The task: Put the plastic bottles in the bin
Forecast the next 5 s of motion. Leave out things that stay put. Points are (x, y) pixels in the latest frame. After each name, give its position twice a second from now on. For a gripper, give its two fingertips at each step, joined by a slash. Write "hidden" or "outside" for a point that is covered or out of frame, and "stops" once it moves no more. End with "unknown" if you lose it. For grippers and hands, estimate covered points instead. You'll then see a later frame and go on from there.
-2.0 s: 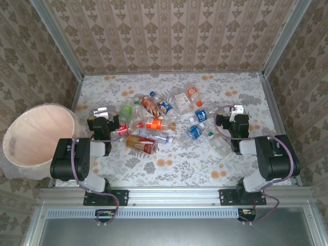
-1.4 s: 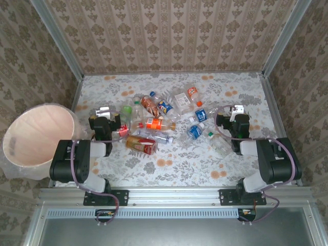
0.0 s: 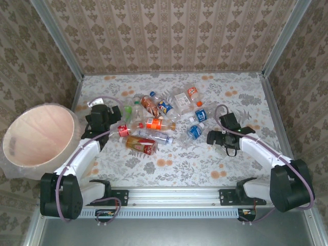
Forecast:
clear bottle with green cap: (219, 145) (219, 145) (219, 145) (206, 134) (192, 123) (178, 113) (171, 112) (162, 111) (150, 111) hidden hidden
robot's left gripper: (95, 114)/(113, 108) (94, 115)/(113, 109) (95, 112)/(113, 106) (106, 107)/(123, 101) (130, 104)/(144, 101) (155, 109)/(169, 107) (159, 110)/(173, 108) (164, 109)/(172, 108) (149, 103)/(158, 102) (117, 87)/(130, 88) (55, 93)/(72, 90)
robot's right gripper: (211, 140)/(229, 143) (212, 141)/(229, 146) (214, 146)/(228, 150) (215, 142)/(225, 145) (197, 123)/(205, 124) (175, 121)/(183, 118) (164, 122)/(171, 118) (162, 120)/(169, 116) (170, 116)/(184, 106) (195, 107)/(214, 107) (199, 104)/(218, 106)

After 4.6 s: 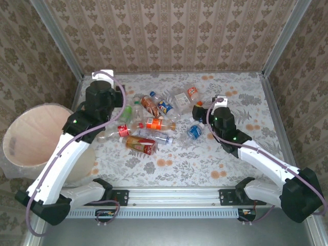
cream bin with plastic liner: (47, 142) (47, 142) (47, 142) (49, 140) (52, 138) (55, 135) stops
robot's left gripper: (105, 86)/(119, 86) (39, 100)/(56, 95) (32, 123)/(45, 115) (43, 117)/(53, 108) (47, 110)/(56, 101) (47, 114)/(59, 101) (49, 112)/(64, 97) (72, 101)/(87, 91) (94, 96)/(109, 91) (102, 96)/(117, 90) (139, 95)/(155, 96)
robot's right gripper: (197, 106)/(216, 106) (199, 105)/(217, 106) (198, 103)/(217, 104) (200, 102)/(219, 103) (200, 103)/(219, 104) (199, 104)/(218, 105) (201, 115)/(219, 117) (198, 123)/(213, 131) (184, 129)/(199, 138) (182, 136)/(197, 143) (187, 139)/(198, 145)

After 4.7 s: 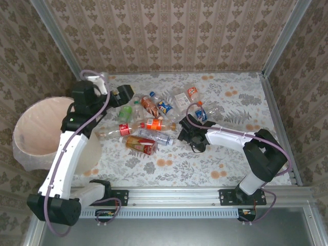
water bottle with blue label: (192, 135) (192, 135) (192, 134) (184, 118) (172, 115) (165, 113) (157, 113) (141, 108) (120, 104) (92, 99) hidden
robot's left gripper: (116, 93)/(131, 88) (147, 97)/(163, 99) (148, 108)/(164, 109) (160, 109)/(172, 111) (167, 110)/(177, 111) (169, 110)/(175, 111) (158, 108)/(167, 109) (139, 103)/(150, 102) (115, 92)/(127, 91) (76, 86)/(93, 84) (38, 105)/(54, 100)
robot's right gripper: (184, 138)/(197, 145) (187, 140)/(197, 145) (188, 137)/(197, 140) (179, 127)/(187, 126) (167, 125)/(173, 122) (162, 125)/(168, 121) (161, 123)/(172, 115) (183, 111)/(200, 109) (192, 109)/(209, 111) (193, 108)/(210, 111) (188, 106)/(205, 109)

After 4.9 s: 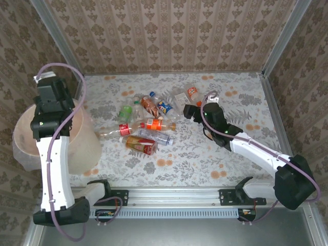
water bottle with blue label: hidden hidden (58, 131) (74, 131) (75, 133) hidden hidden hidden hidden hidden hidden
water bottle with blue label: hidden hidden hidden hidden (205, 114) (205, 114) (205, 114) (206, 114) (207, 113) (204, 114) (196, 121)
robot's left gripper: (44, 99)/(60, 94) (41, 133)/(52, 123) (48, 134)/(56, 120) (48, 134)/(59, 116) (48, 125)/(60, 106) (81, 100)/(98, 90) (130, 92)/(148, 94) (147, 105)/(164, 113) (146, 104)/(164, 112) (156, 111)/(173, 121) (164, 115)/(178, 124)
robot's right gripper: (188, 106)/(206, 109) (186, 105)/(204, 108) (185, 107)/(202, 109) (185, 108)/(203, 110) (196, 107)/(213, 113) (204, 108)/(219, 116) (203, 110)/(219, 119) (206, 108)/(218, 119) (211, 102)/(221, 114) (211, 102)/(218, 110) (211, 102)/(218, 109)

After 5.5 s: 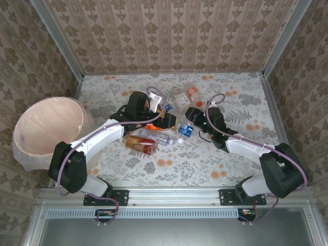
water bottle with blue label: (188, 127) (181, 125) (173, 122) (169, 121) (164, 119) (152, 110) (137, 99) (107, 90) (59, 95) (31, 113) (26, 128)
robot's left gripper: (165, 115)/(177, 120) (169, 117)/(180, 123) (172, 119)/(180, 125) (171, 118)/(178, 123) (165, 116)/(173, 120) (159, 115)/(168, 118) (146, 99)/(156, 102) (105, 86)/(119, 87) (46, 100)/(62, 96) (30, 127)/(45, 120) (30, 145)/(42, 135)
robot's right gripper: (188, 110)/(195, 115) (181, 108)/(186, 113) (172, 103)/(177, 108) (171, 103)/(178, 109) (183, 101)/(192, 108) (202, 115)/(215, 123) (202, 115)/(218, 119) (200, 111)/(216, 114) (199, 105)/(216, 108) (199, 101)/(216, 104) (198, 99)/(214, 102)

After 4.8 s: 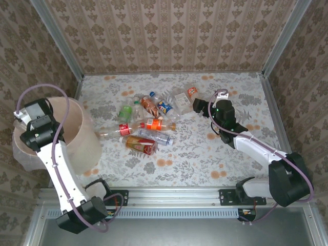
water bottle with blue label: (26, 124) (26, 132) hidden hidden hidden hidden hidden hidden hidden hidden hidden
bottle with red and gold label: (139, 144) (139, 144) (139, 144) (139, 144) (139, 144) (139, 144) (139, 144) (139, 144) (139, 144) (137, 140) (131, 132)
robot's left gripper: (30, 138)/(42, 130) (28, 148)/(42, 134) (34, 139)/(49, 124) (53, 119)/(69, 107) (100, 104)/(116, 98) (127, 128)/(145, 121) (126, 146)/(138, 132) (131, 150)/(138, 135) (134, 149)/(139, 137) (132, 143)/(137, 133) (122, 123)/(131, 117)
robot's right gripper: (198, 99)/(214, 102) (198, 99)/(214, 102) (196, 101)/(213, 103) (190, 107)/(206, 108) (188, 107)/(204, 108) (190, 107)/(206, 108) (193, 109)/(210, 109) (195, 111)/(212, 110) (195, 111)/(212, 110) (195, 111)/(212, 110) (193, 111)/(209, 110)

